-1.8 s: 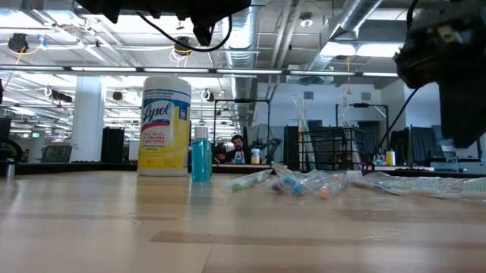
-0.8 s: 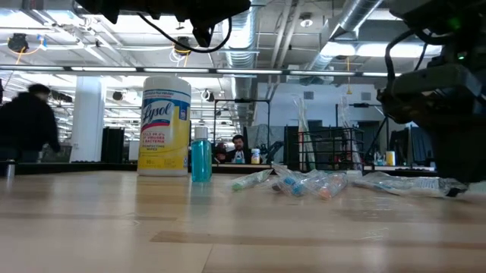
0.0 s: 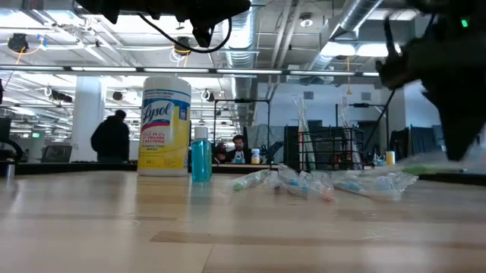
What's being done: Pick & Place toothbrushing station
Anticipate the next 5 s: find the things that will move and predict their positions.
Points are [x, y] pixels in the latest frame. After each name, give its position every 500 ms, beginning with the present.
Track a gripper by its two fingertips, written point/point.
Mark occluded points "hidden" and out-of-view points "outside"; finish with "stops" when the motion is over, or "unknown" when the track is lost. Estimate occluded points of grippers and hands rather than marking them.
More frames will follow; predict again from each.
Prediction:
green toothbrush in clear wrapper: [446, 163] [411, 114] [376, 66] [334, 27] [318, 19] [314, 14] [304, 10] [296, 9] [291, 9] [287, 9] [287, 16]
robot's left gripper: [249, 4]/outside [249, 4]/outside [250, 3]/outside [247, 16]/[244, 15] [252, 27]/[251, 41] [256, 32]/[258, 52] [256, 28]/[258, 44] [254, 32]/[256, 43] [256, 36]/[257, 37] [254, 38]/[254, 38] [251, 42]/[251, 42]
robot's right gripper: [452, 159]/[452, 159] [412, 100]/[412, 101] [384, 58]/[384, 58] [345, 20]/[345, 20] [334, 16]/[334, 16] [327, 9]/[327, 9] outside outside outside stops

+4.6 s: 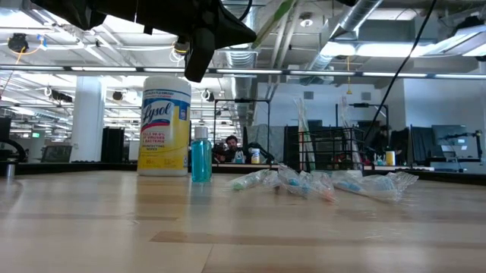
green toothbrush in clear wrapper: [286, 9] [287, 18] [287, 27] hidden [251, 6] stops
robot's left gripper: [254, 38]/[254, 38] [250, 46]/[250, 46] [248, 50]/[248, 50] outside outside stops

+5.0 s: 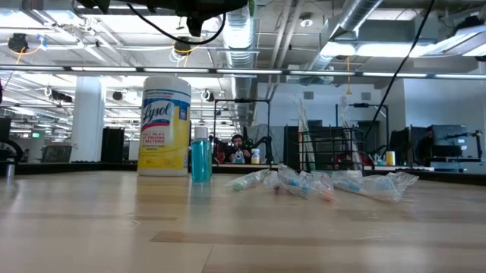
green toothbrush in clear wrapper: [251, 5] [252, 8] [276, 20] [301, 32] [323, 52] [337, 78] [344, 93] [347, 104] [347, 114] [348, 121] [349, 124]
robot's left gripper: [247, 3]/[247, 3] [247, 5]/[247, 5] [246, 9]/[246, 5] [245, 9]/[246, 4] [245, 10]/[245, 6] stops
robot's right gripper: outside outside outside outside [310, 33]/[310, 33] [324, 55]/[324, 55] [331, 68]/[331, 68] [337, 76]/[338, 76] [340, 85]/[340, 85] [345, 109]/[346, 109] [346, 113]/[348, 114]

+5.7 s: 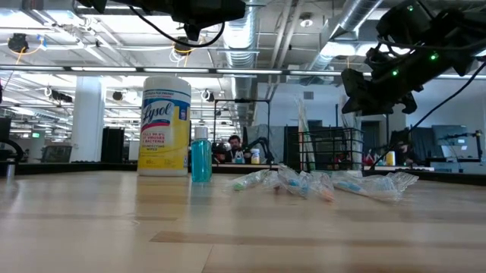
robot's right gripper: [342, 112]/[352, 114] [343, 106]/[352, 109] [350, 101]/[358, 104] [352, 97]/[358, 101] [355, 113]/[360, 116] [361, 141]/[366, 144] [359, 161]/[366, 162] [351, 175]/[362, 174] [349, 180]/[359, 178] [350, 180]/[355, 179] [349, 180]/[353, 180]

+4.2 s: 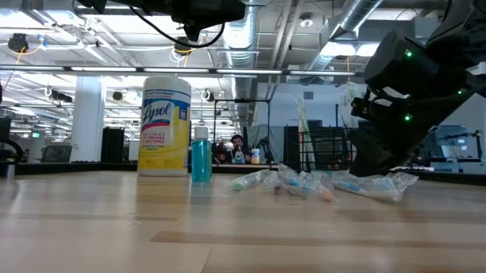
small teal mouthwash bottle: [336, 177] [334, 177] [329, 170] [315, 121] [292, 50] [292, 46] [291, 47] [290, 47] [290, 49] [289, 47] [289, 40]
robot's left gripper: [244, 15]/[244, 10] [244, 16]/[244, 11] [244, 16]/[244, 12] [241, 27]/[241, 24] [246, 37]/[244, 39] [253, 24]/[249, 32] [275, 31]/[277, 50] [282, 38]/[284, 56] [279, 46]/[280, 55] [278, 45]/[279, 50] [277, 47]/[279, 51]
robot's right gripper: [348, 180]/[358, 178] [350, 180]/[354, 179] [347, 172]/[351, 172] [334, 120]/[337, 124] [317, 52]/[318, 59] [318, 48]/[319, 56] [317, 49]/[318, 57] [317, 48]/[317, 57] [317, 48]/[317, 57] [319, 48]/[320, 62] [335, 26]/[333, 38]

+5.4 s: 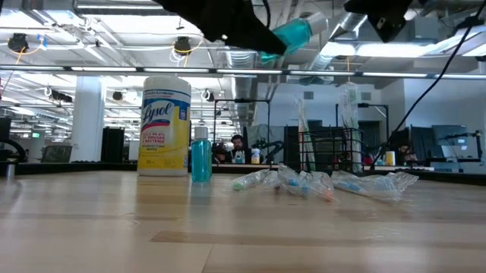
small teal mouthwash bottle: [292, 36] [258, 22] [257, 13] [257, 12] [257, 11] stops
robot's left gripper: [281, 49]/[283, 50] [250, 39]/[249, 34] [252, 29]/[250, 23] [252, 28]/[251, 22] [252, 25]/[251, 19] [255, 19]/[253, 13] stops
robot's right gripper: outside/[347, 8] outside outside outside outside outside outside/[269, 6] outside outside outside/[261, 9] [256, 5]/[256, 14]

